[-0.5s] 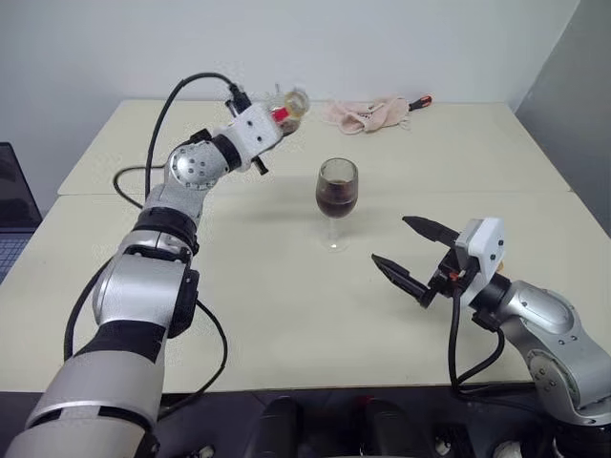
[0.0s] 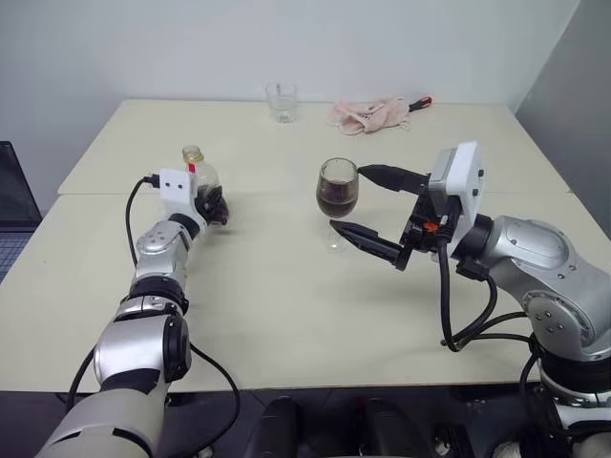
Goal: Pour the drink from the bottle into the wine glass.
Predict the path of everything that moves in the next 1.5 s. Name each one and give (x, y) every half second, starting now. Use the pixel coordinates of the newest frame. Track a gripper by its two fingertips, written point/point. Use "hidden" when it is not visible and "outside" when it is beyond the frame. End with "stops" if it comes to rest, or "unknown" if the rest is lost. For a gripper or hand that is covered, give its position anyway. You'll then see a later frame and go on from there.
plastic bottle with dark drink: (205, 188) (194, 194) stops
left gripper: (191, 187)/(221, 187) (177, 195)/(222, 198) (156, 154)/(209, 167) (133, 102)/(187, 131)
right gripper: (329, 221)/(357, 170) (321, 240)/(340, 184) (324, 243)/(338, 188) (331, 240)/(342, 187)

